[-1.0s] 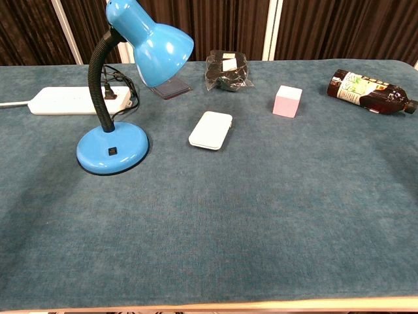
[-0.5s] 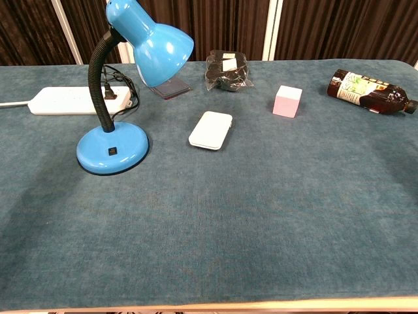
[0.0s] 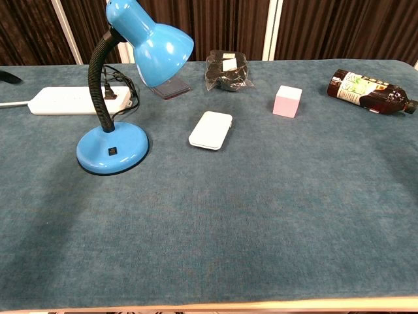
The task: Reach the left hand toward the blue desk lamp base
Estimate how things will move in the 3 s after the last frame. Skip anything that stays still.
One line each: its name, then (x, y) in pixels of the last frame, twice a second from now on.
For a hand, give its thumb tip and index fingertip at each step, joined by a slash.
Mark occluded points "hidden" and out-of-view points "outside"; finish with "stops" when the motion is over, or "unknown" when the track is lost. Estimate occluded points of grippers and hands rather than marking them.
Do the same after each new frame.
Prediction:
left robot hand: (0, 121)/(22, 81) (55, 163)/(87, 128) (79, 179)/(109, 148) (84, 184)/(114, 152) (87, 178)/(116, 138) (93, 164)/(120, 118) outside

